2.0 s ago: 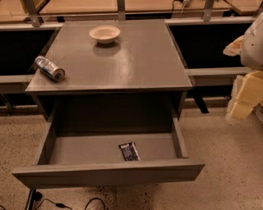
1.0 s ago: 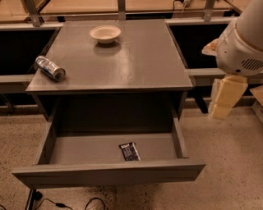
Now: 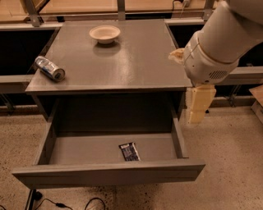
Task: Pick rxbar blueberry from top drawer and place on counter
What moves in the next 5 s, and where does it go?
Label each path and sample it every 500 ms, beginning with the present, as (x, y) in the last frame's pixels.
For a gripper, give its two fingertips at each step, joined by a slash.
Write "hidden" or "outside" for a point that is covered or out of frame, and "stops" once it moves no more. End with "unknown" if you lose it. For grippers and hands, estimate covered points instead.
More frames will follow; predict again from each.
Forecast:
robot gripper with yellow fingers: (169, 57)/(192, 125) (135, 85)/(175, 140) (124, 97)/(172, 146) (120, 103)/(172, 144) (114, 118)/(168, 140) (109, 127)/(164, 136) (108, 127)/(164, 136) (109, 132)/(161, 137) (106, 140)/(154, 140) (103, 149)/(150, 147) (99, 153)/(147, 150)

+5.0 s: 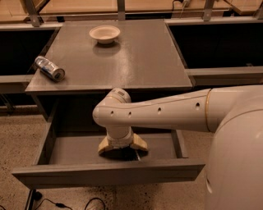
dark blue rxbar snack bar: (130, 153) (130, 153) (130, 153) (128, 154) (122, 156) (124, 145) (126, 131) (125, 110) (125, 86) (128, 78) (130, 70)
robot gripper with yellow fingers: (99, 153)/(147, 150) (98, 154)/(145, 152) (100, 155)/(142, 153) (104, 155)/(138, 153) (112, 153)/(131, 152) (113, 140)/(133, 139) (114, 125)/(134, 126) (112, 103)/(132, 105) (114, 79)/(133, 81) (122, 69)/(138, 76) (131, 59)/(143, 71)

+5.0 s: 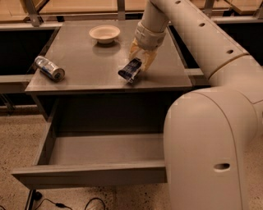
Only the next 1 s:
robot gripper with yellow fingers: (131, 59)/(143, 71) (132, 60)/(141, 74) (131, 59)/(141, 75)

